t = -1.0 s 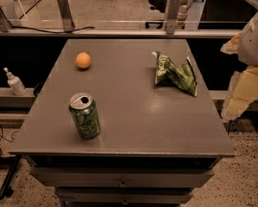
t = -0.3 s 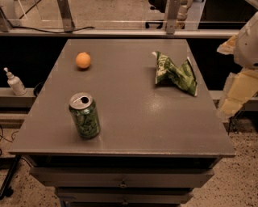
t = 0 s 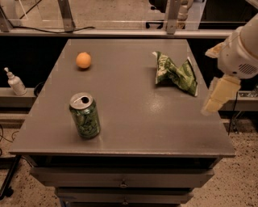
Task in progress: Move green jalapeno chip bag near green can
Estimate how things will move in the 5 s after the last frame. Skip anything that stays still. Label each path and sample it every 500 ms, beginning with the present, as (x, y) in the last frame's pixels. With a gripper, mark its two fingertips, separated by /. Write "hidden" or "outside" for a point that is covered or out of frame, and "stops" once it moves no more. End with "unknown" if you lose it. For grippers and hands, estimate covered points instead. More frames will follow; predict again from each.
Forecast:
green jalapeno chip bag: (176, 74) (176, 74) (176, 74) (172, 68) (169, 65) (163, 65) (145, 66) (135, 68) (133, 70) (128, 75) (123, 81)
robot gripper: (205, 112)/(206, 54) (190, 102)/(193, 51) (179, 89)/(183, 51) (174, 81)/(179, 57) (172, 75)/(176, 63) (167, 74)/(170, 63) (151, 76)/(154, 63) (142, 78)/(145, 64) (140, 80)/(144, 65) (135, 85)/(138, 71) (129, 91)/(133, 78)

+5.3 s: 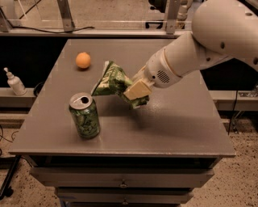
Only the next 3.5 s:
green jalapeno chip bag: (119, 85) (120, 93) (121, 99) (120, 104) (121, 108) stops
green soda can: (85, 116) (85, 116) (85, 116) (82, 119) (80, 120) stops
robot gripper: (125, 95)/(129, 82) (125, 103)/(129, 90) (125, 108)/(129, 96) (124, 115)/(129, 99) (123, 123)/(137, 92) (133, 117)/(147, 79) (156, 99)/(164, 56) (175, 83)/(177, 36)

